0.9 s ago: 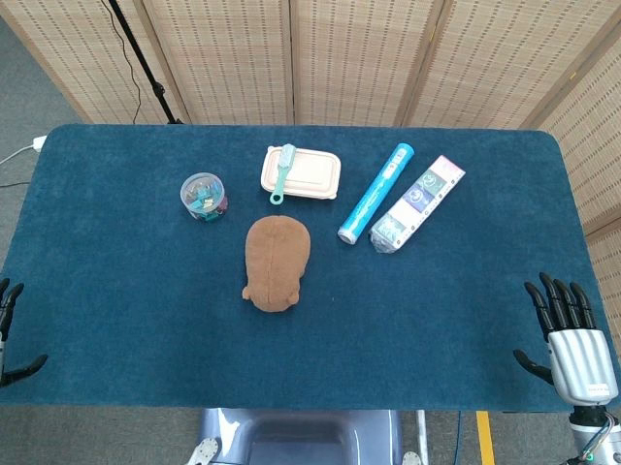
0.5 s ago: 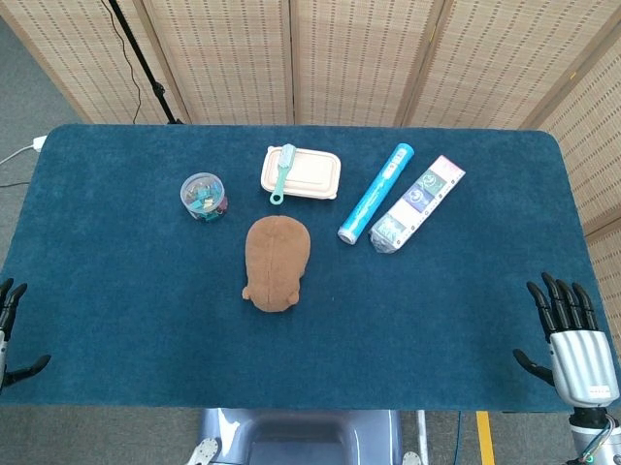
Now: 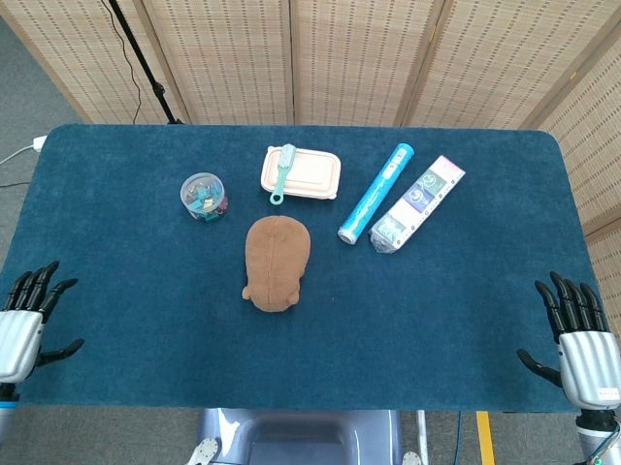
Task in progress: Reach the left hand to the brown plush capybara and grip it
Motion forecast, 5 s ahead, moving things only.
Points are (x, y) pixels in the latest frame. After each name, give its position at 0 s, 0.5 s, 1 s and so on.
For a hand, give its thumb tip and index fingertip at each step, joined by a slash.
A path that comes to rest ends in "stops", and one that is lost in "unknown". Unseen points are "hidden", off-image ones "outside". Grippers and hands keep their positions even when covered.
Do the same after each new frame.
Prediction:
left robot hand: (82, 341)/(77, 281) (154, 318)/(154, 291) (204, 304)/(208, 290) (228, 300)/(232, 288) (237, 298)/(244, 278) (243, 297)/(252, 270) (245, 298)/(254, 266) (249, 299)/(257, 267) (249, 299)/(257, 278) (252, 298)/(255, 286) (253, 298)/(254, 290)
right robot hand: (518, 351)/(537, 282) (517, 351)/(537, 282) (514, 354)/(532, 283) (513, 355)/(532, 285) (511, 358)/(529, 286) (510, 358)/(527, 288) (509, 358)/(527, 288) (509, 359)/(525, 288) (506, 361)/(522, 289) stops

